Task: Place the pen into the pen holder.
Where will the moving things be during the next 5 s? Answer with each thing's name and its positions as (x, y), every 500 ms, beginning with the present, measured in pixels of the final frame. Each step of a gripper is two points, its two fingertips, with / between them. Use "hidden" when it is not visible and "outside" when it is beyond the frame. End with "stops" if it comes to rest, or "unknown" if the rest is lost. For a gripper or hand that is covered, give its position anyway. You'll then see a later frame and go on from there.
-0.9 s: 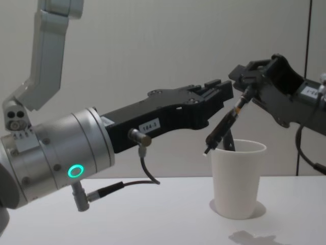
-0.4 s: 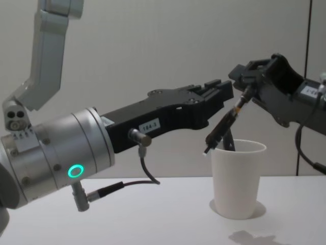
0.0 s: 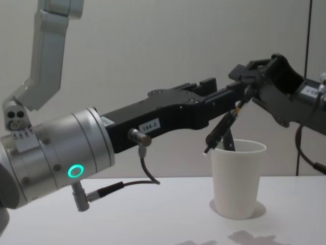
black ballpoint pen with silver tip: (239, 105) (239, 105) (249, 99) (268, 80) (280, 66) (275, 66) (259, 84) (248, 105) (231, 156) (228, 169) (228, 169)
black marker with red end: (233, 165) (233, 165) (233, 165) (233, 165) (233, 165) (233, 165) (233, 165) (233, 165) (228, 165) stops
left gripper: (212, 85)/(243, 89) (203, 84)/(251, 92) stops
right gripper: (234, 75)/(240, 71) (234, 75)/(240, 71) (241, 69)/(248, 65) (256, 52)/(263, 50) (266, 39)/(274, 39) (260, 43)/(268, 43) (244, 63)/(252, 62) (233, 85)/(242, 84) (224, 95)/(244, 93) (217, 99)/(250, 95) (228, 83)/(263, 81)

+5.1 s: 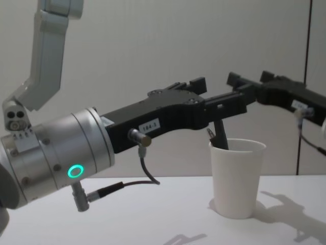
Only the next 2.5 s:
left gripper: (202, 84)/(251, 92) (199, 86)/(248, 95) (176, 100)/(223, 110) (154, 103)/(201, 116) (132, 106)/(180, 122) (115, 109)/(162, 127)
right gripper: (232, 79)/(266, 77) (242, 72)/(278, 71) (252, 94)/(291, 92) (263, 109)/(303, 105) (274, 124)/(316, 118) (283, 136)/(325, 129)

